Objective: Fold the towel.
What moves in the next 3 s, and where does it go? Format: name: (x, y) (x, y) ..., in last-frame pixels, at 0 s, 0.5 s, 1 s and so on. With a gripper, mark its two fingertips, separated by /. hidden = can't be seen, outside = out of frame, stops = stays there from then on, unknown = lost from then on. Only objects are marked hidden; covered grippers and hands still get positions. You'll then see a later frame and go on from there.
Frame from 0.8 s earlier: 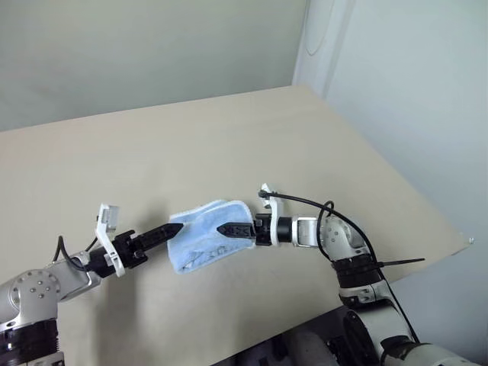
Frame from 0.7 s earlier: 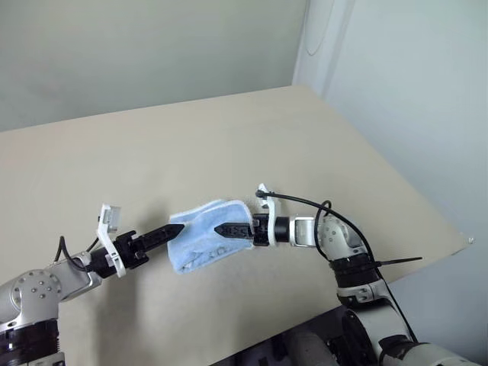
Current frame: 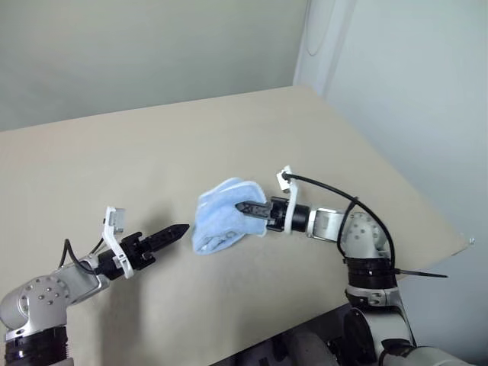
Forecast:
light blue towel: (228, 214) (319, 156) (342, 179) (344, 182) stops
left gripper: (190, 226)/(187, 228) (196, 199)/(193, 203) (210, 200)/(207, 204) (210, 205)/(206, 209) (197, 191)/(203, 196) (182, 172)/(200, 178) (175, 159)/(201, 169)
right gripper: (235, 206)/(237, 210) (328, 149)/(329, 153) (352, 181)/(352, 188) (350, 174)/(355, 193) (341, 166)/(354, 174) (329, 157)/(352, 149) (313, 156)/(341, 135)

